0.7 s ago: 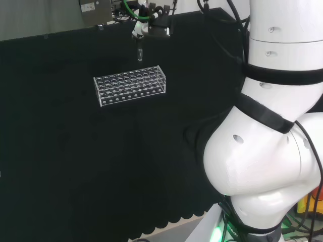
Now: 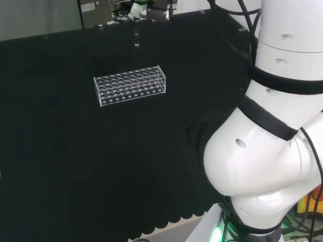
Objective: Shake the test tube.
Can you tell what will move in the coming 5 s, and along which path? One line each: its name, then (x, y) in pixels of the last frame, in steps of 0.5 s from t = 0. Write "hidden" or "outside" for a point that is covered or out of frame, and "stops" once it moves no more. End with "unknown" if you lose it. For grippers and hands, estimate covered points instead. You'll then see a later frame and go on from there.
clear glass test tube: (136, 34) (135, 33) (134, 32) (143, 31) (179, 27) (159, 28) (148, 30) (141, 32) (142, 33) (156, 33) (157, 33)
robot's hand: (134, 18) (104, 17) (102, 16) (143, 15) (183, 12) (161, 13) (115, 12) (111, 15) (156, 18) (189, 17) (157, 18)

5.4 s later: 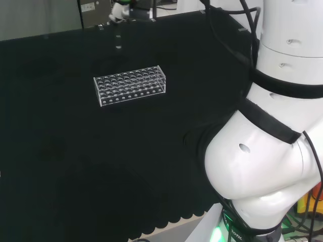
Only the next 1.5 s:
clear glass test tube: (118, 36) (138, 35) (158, 33) (174, 31)
robot's hand: (117, 19) (111, 19) (150, 18) (172, 17)

